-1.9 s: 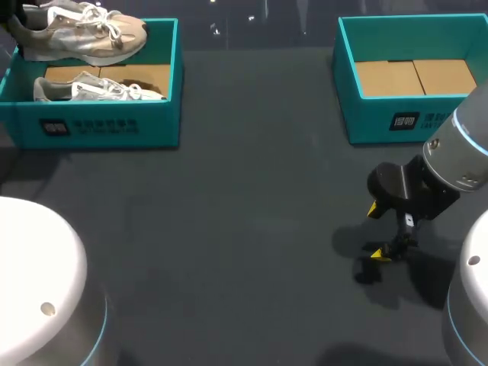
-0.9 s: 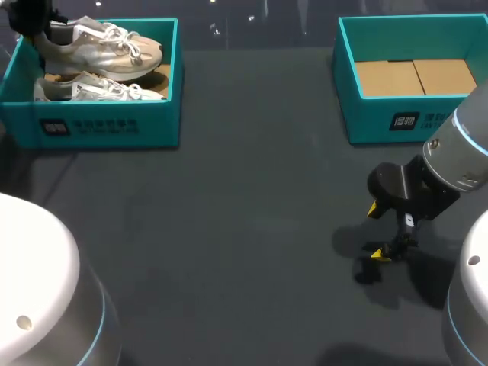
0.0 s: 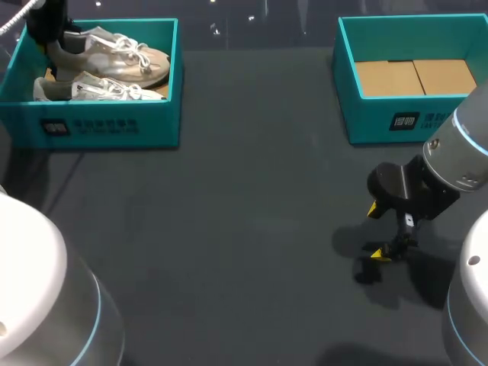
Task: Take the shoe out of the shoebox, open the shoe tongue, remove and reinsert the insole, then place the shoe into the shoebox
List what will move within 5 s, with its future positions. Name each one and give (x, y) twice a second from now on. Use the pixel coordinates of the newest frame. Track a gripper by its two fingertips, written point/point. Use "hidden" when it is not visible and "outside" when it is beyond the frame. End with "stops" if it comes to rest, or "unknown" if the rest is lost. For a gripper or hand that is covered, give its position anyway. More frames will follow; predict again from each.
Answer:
robot's left gripper: (52, 54)/(46, 53) (56, 58)/(50, 57) (57, 63)/(49, 61) (62, 63)/(47, 60) (67, 48)/(38, 44) (57, 40)/(20, 36) (48, 57)/(9, 54) (49, 73)/(10, 70) (54, 87)/(16, 85) (57, 98)/(24, 96) (55, 103)/(29, 101)

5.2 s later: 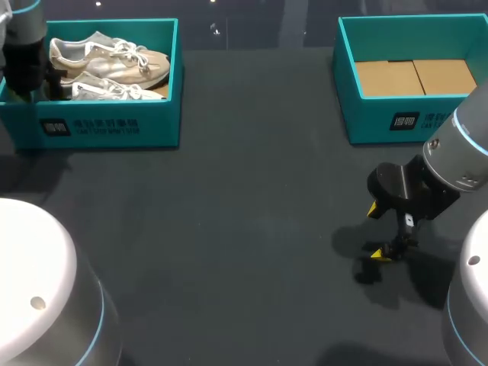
white sneaker with black logo: (100, 98) (102, 93) (97, 87) (88, 72) (81, 57) (77, 41) (86, 50) (106, 72) (144, 115) (174, 147) (184, 162)
robot's left gripper: (55, 105)/(31, 103) (44, 106)/(40, 106) (39, 102)/(34, 101) (29, 83)/(24, 82) (19, 64)/(14, 64) (4, 38)/outside (7, 43)/(1, 41) (29, 70)/(23, 69) (64, 111)/(58, 109) (97, 145)/(91, 143) (95, 149)/(89, 147)

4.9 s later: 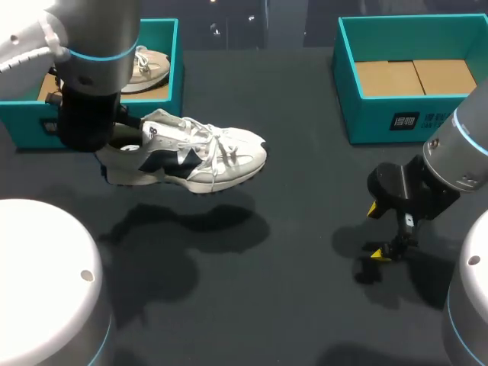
white sneaker with black logo: (181, 154) (206, 189) (236, 210) (256, 222) (267, 226) (269, 228) (268, 227) stops
robot's left gripper: (97, 146)/(91, 144) (122, 179)/(116, 177) (155, 196)/(150, 194) (179, 208)/(174, 206) (194, 213)/(189, 212) (196, 217)/(191, 216) (193, 220)/(188, 218) (195, 223)/(182, 219) (212, 222)/(171, 213) (196, 206)/(150, 210) (180, 199)/(133, 210)

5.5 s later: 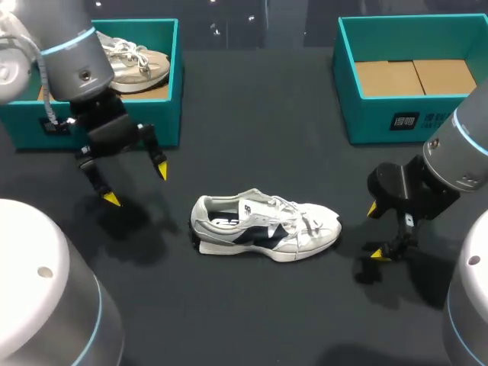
robot's left gripper: (159, 181)/(120, 204) (149, 190)/(120, 221) (146, 192)/(124, 226) (144, 202)/(128, 234) (142, 206)/(130, 238) (154, 210)/(144, 243) (169, 214)/(162, 247) (182, 214)/(179, 248) (190, 213)/(187, 247) (199, 211)/(197, 245) (208, 211)/(205, 245)

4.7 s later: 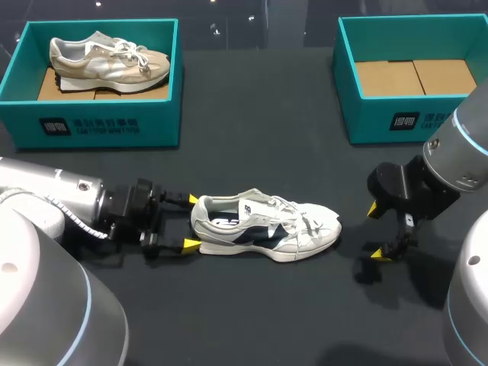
robot's left gripper: (203, 211)/(200, 245) (212, 212)/(209, 245) (224, 214)/(220, 247) (231, 215)/(227, 245) (232, 217)/(229, 247) stops
robot's right gripper: (375, 260)/(372, 222) (375, 260)/(372, 222) (375, 260)/(372, 222) (375, 260)/(372, 222) (375, 260)/(372, 222) (375, 260)/(372, 222) (375, 260)/(372, 222) (353, 238)/(362, 209) (298, 225)/(330, 206) (272, 217)/(316, 205) (258, 213)/(304, 199)

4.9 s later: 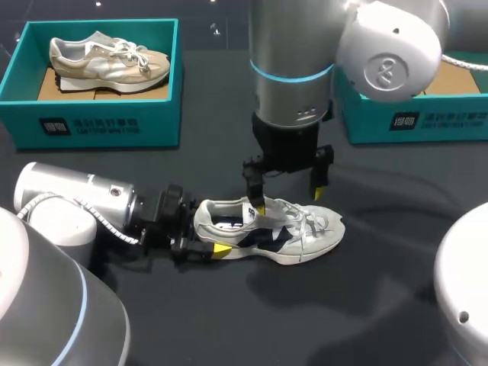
robot's right gripper: (263, 214)/(308, 200) (249, 212)/(294, 198) (244, 211)/(288, 196) (235, 214)/(278, 202) (234, 216)/(275, 204) (240, 222)/(279, 208) (247, 227)/(278, 215) (259, 224)/(277, 217) (274, 219)/(280, 217) (290, 215)/(291, 215) (297, 214)/(299, 214)

